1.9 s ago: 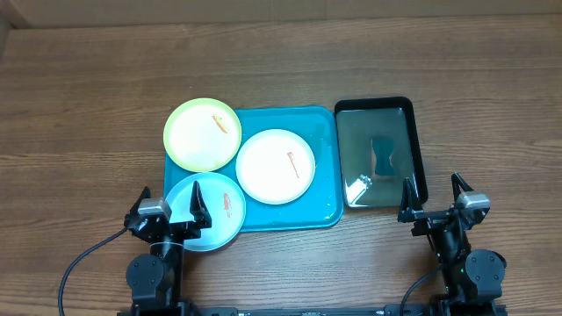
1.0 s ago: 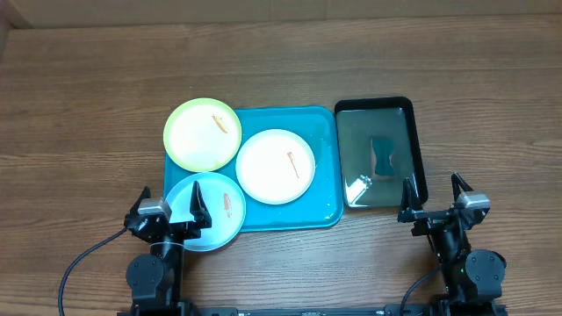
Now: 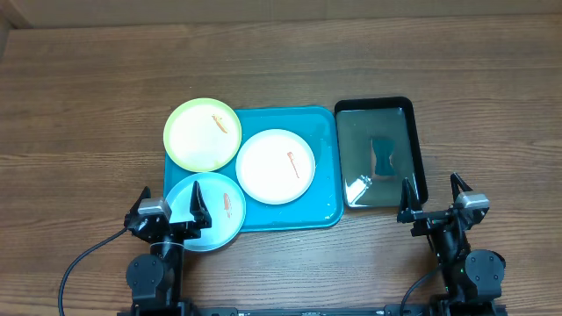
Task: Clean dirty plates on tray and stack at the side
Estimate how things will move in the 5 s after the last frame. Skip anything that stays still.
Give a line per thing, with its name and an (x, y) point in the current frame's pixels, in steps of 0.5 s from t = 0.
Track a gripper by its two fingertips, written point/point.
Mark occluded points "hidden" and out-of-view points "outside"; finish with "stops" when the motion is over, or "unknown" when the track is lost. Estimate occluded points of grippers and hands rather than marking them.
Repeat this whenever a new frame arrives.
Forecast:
robot's left gripper: (148, 190)/(194, 183) (148, 190)/(194, 183) (148, 190)/(194, 183) (148, 190)/(194, 183) (148, 190)/(194, 183) (150, 190)/(195, 184) (150, 190)/(195, 184) (153, 189)/(197, 183) (151, 186)/(200, 182) (186, 161)/(210, 152) (216, 168)/(230, 165)
robot's right gripper: (403, 180)/(450, 174) (403, 180)/(450, 174) (403, 180)/(450, 174) (403, 180)/(450, 174) (403, 180)/(450, 174) (403, 180)/(450, 174) (403, 180)/(450, 174) (403, 180)/(449, 174) (408, 174)/(455, 171) (398, 131)/(442, 136) (386, 146)/(413, 150)

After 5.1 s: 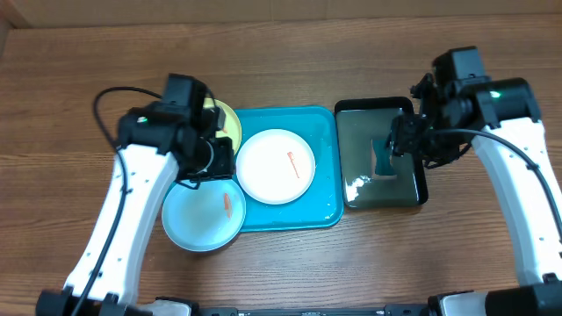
robot's left gripper: (220, 171)/(235, 169) (229, 170)/(241, 168) (231, 173)/(241, 171) (228, 171)/(238, 169) (237, 176)/(244, 174) stops
robot's right gripper: (384, 148)/(411, 152) (382, 150)/(411, 153) (380, 143)/(408, 146) (380, 143)/(408, 146) (380, 143)/(408, 146) (380, 142)/(408, 145) (379, 143)/(409, 146) (375, 163)/(403, 165) (375, 163)/(396, 164) (377, 163)/(394, 164) (376, 166)/(392, 167)

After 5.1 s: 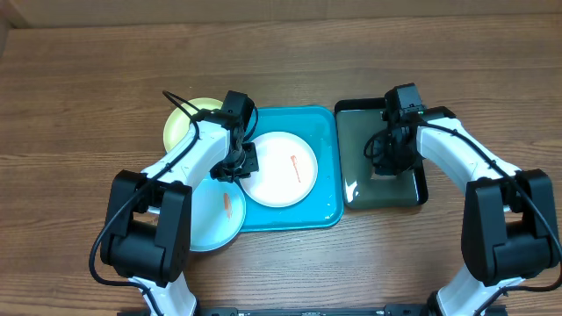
green sponge: (383, 158) (383, 158) (383, 159) (383, 159) (384, 156) (385, 151) (383, 153) (380, 156) (383, 154) (370, 141) (346, 140)
robot's right gripper: (376, 165)/(391, 166) (374, 163)/(392, 164) (374, 166)/(392, 167) (375, 167)/(392, 168) (384, 168)/(385, 168) (386, 156)/(386, 156) (381, 158)/(381, 158) (379, 161)/(379, 161) (380, 162)/(380, 162) (374, 136)/(374, 136) (317, 139)/(317, 139)

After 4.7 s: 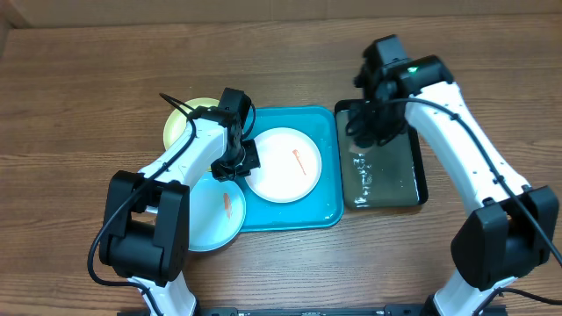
green sponge: (361, 133) (336, 144) (311, 154) (306, 156) (303, 157) (287, 160) (295, 148) (292, 158) (297, 170) (351, 171) (383, 170)
robot's right gripper: (355, 137)/(355, 137) (307, 145)/(307, 145) (307, 163)/(307, 163) (306, 165)/(310, 163) (305, 166)/(306, 166) (278, 180)/(279, 180) (298, 152)/(299, 152) (295, 176)/(295, 176) (290, 166)/(290, 166) (378, 153)/(378, 153) (370, 155)/(399, 157)

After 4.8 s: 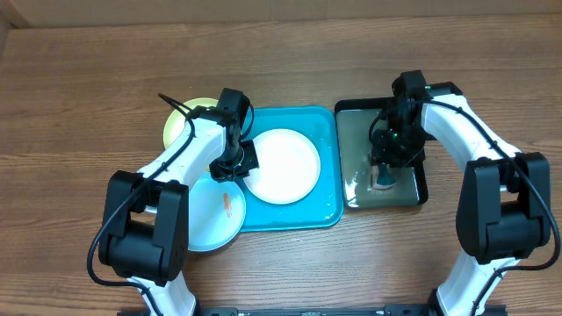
white plate: (282, 166) (284, 165) (283, 149) (290, 112) (324, 93) (373, 90) (387, 79) (383, 77) (365, 87) (300, 92) (141, 98)
robot's left gripper: (242, 176)/(242, 176) (239, 176)/(245, 174) (246, 170)/(246, 169) (243, 110)/(243, 110) (293, 95)/(293, 95) (329, 86)/(329, 86) (362, 72)/(362, 72) (356, 71)/(357, 71) (335, 93)/(335, 93) (260, 89)/(260, 89) (106, 126)/(106, 126)
robot's right gripper: (372, 168)/(391, 169) (397, 114)/(431, 122) (432, 111)/(471, 126) stops

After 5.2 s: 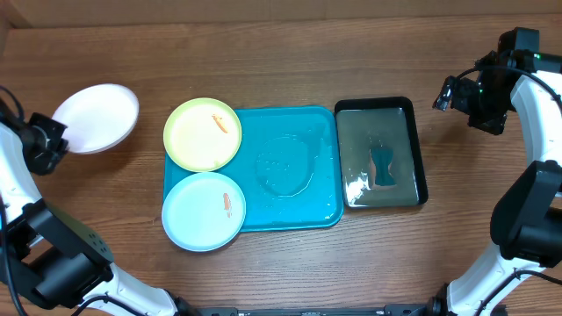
white plate: (95, 118) (103, 131) (109, 124) (115, 124) (120, 125) stops
yellow plate: (203, 134) (203, 134) (203, 134) (203, 134) (203, 134) (203, 134) (203, 134) (204, 134) (222, 131) (262, 142) (287, 158)
robot's left gripper: (67, 147)/(67, 147) (71, 158)/(72, 158) (80, 150)/(80, 150) (91, 160)/(112, 134) (152, 131)/(161, 125) (157, 137)/(168, 132) (161, 150)/(170, 146) (164, 149)/(169, 147) (178, 145)/(178, 145) (233, 147)/(233, 147) (245, 161)/(246, 161)

